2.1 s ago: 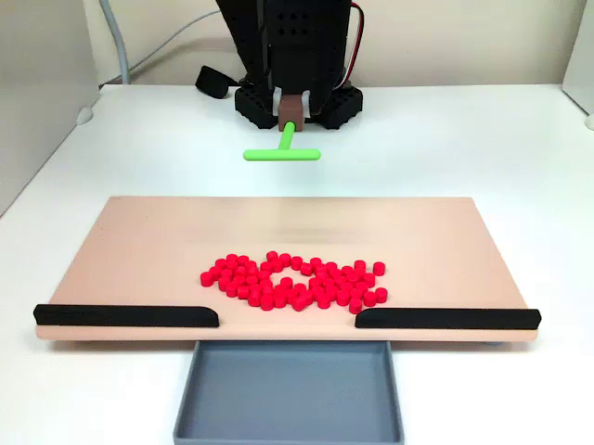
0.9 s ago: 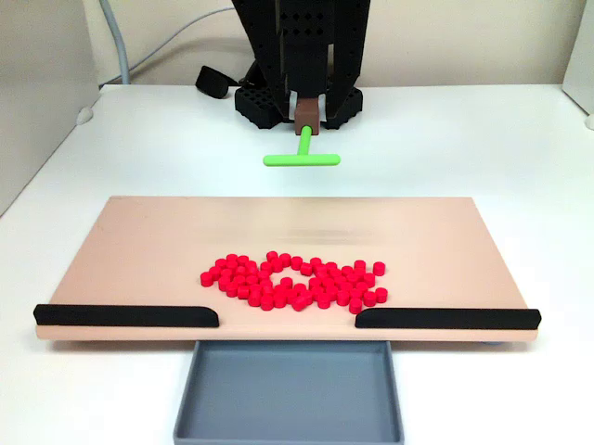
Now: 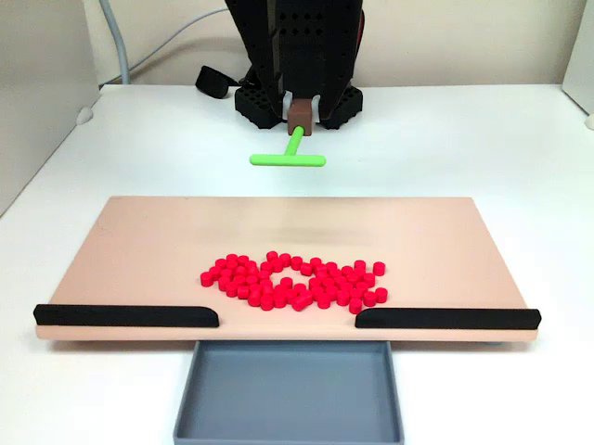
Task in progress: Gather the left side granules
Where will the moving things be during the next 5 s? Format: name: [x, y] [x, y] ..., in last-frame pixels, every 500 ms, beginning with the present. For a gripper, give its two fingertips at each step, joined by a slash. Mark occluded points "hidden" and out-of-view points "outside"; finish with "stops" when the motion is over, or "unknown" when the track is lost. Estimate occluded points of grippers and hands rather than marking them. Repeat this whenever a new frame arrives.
green T-shaped pusher with brown handle: [293, 140] [292, 143] [296, 145] [318, 149] [340, 153] [360, 160] [378, 168] [400, 175] [418, 184] [428, 197] [440, 210]
gripper: [289, 123]/[304, 124] [288, 123]/[304, 124] [297, 131]/[312, 132] [346, 130]/[360, 133] [368, 135]/[381, 139] [381, 144]/[393, 149] [402, 149]/[413, 155] [433, 160]/[442, 167] [449, 168]/[458, 175] [460, 180]/[468, 188] [473, 191]/[481, 199]

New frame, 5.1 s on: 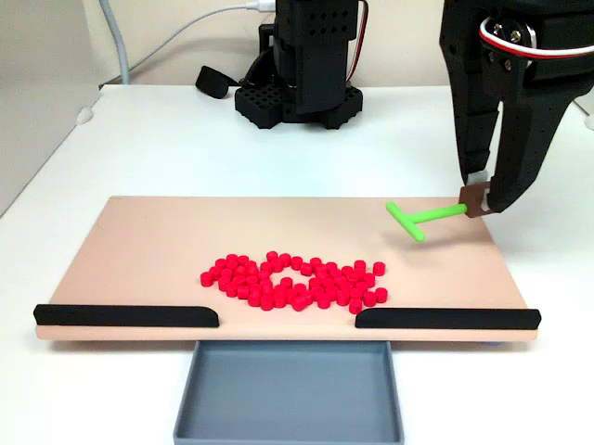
green T-shaped pusher with brown handle: [443, 212] [448, 230] [450, 243] [447, 252] [439, 259] [435, 261] [431, 262] [423, 264] [413, 266] [401, 268] [386, 270]
gripper: [476, 195]/[484, 204] [481, 213]/[489, 222] [487, 229]/[494, 238] [479, 236]/[486, 246] [475, 241]/[482, 250] [468, 246]/[475, 256] [466, 247]/[472, 257] [461, 248]/[468, 258] [450, 251]/[457, 261] [439, 254]/[444, 264] [427, 256]/[432, 266]

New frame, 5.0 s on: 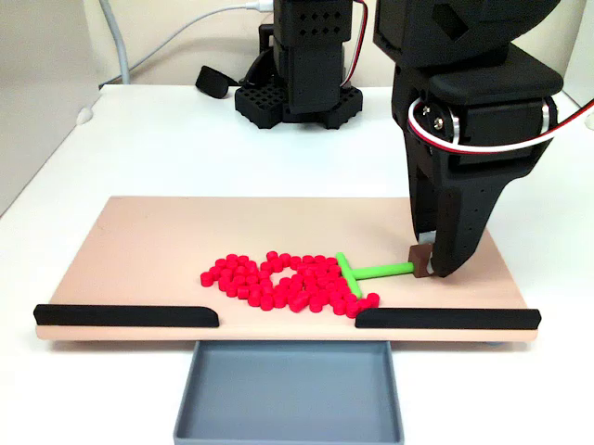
green T-shaped pusher with brown handle: [386, 270] [388, 266] [391, 245] [376, 209] [334, 177] [304, 159] [296, 157] [293, 156] [294, 154] [304, 152] [316, 152]
gripper: [427, 256]/[432, 266] [427, 256]/[432, 267] [436, 238]/[441, 248] [414, 183]/[424, 190] [344, 156]/[358, 160] [298, 141]/[313, 143] [282, 140]/[297, 140] [282, 140]/[297, 140] [282, 138]/[297, 138] [294, 136]/[309, 137] [303, 136]/[319, 136]

